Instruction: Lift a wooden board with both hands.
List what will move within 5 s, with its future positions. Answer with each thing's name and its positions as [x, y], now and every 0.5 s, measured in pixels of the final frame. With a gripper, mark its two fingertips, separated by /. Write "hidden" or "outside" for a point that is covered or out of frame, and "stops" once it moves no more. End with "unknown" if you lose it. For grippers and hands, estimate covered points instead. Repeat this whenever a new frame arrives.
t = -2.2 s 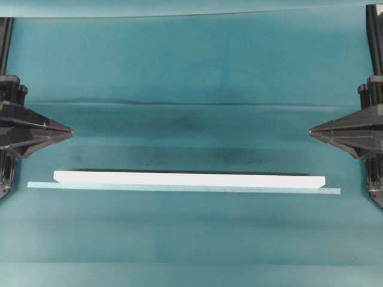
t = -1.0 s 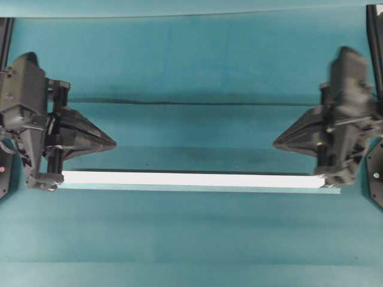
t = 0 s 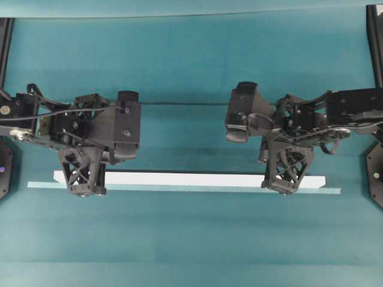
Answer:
long white wooden board: [190, 179] [190, 179] [190, 179] [190, 179] [190, 179] [190, 179] [190, 179] [189, 180] [189, 180] [190, 170] [190, 160]
robot's left gripper: [126, 157]/[126, 157] [127, 138]/[126, 174] [132, 145]/[129, 187] [135, 150]/[133, 190] [135, 153]/[133, 192] [135, 158]/[133, 196] [134, 163]/[135, 192] [134, 174]/[135, 181] [132, 173]/[132, 181] [129, 163]/[130, 171] [125, 152]/[126, 160]
robot's right gripper: [259, 161]/[260, 158] [255, 184]/[257, 147] [254, 190]/[255, 149] [252, 196]/[253, 156] [247, 198]/[248, 159] [251, 202]/[251, 164] [249, 199]/[250, 168] [250, 189]/[250, 179] [250, 188]/[251, 178] [256, 177]/[257, 166] [262, 169]/[262, 158]

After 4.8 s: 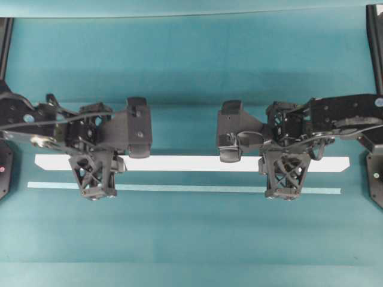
long white wooden board: [192, 163] [188, 155] [188, 144] [189, 131] [189, 122] [190, 120] [192, 119] [199, 136] [197, 147] [192, 153] [188, 160]
robot's left gripper: [128, 158]/[128, 166] [121, 146]/[122, 155] [119, 136]/[120, 145] [113, 122]/[114, 132] [108, 111]/[109, 122] [110, 109]/[111, 120] [111, 108]/[112, 119] [124, 126]/[125, 136] [126, 140]/[127, 148] [128, 146]/[129, 154] [125, 153]/[126, 160]
robot's right gripper: [261, 171]/[261, 160] [263, 164]/[264, 152] [270, 155]/[270, 143] [279, 142]/[279, 128] [278, 134]/[279, 119] [280, 132]/[280, 118] [281, 131]/[281, 116] [280, 145]/[281, 132] [272, 154]/[273, 142] [261, 161]/[262, 150] [256, 168]/[256, 157]

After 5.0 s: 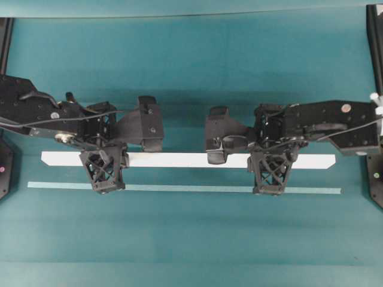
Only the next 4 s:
long white wooden board: [189, 160] [187, 165] [188, 173] [190, 176] stops
robot's left gripper: [125, 152]/[126, 160] [125, 157]/[126, 164] [129, 165]/[130, 172] [131, 168]/[132, 175] [133, 169]/[134, 176] [134, 170]/[135, 177] [133, 170]/[134, 178] [132, 157]/[136, 193] [131, 150]/[134, 189]
robot's right gripper: [256, 168]/[256, 157] [252, 173]/[253, 163] [251, 181]/[251, 171] [251, 183]/[251, 173] [250, 186]/[250, 176] [247, 186]/[247, 176] [245, 195]/[245, 171] [242, 204]/[243, 168] [237, 188]/[239, 149]

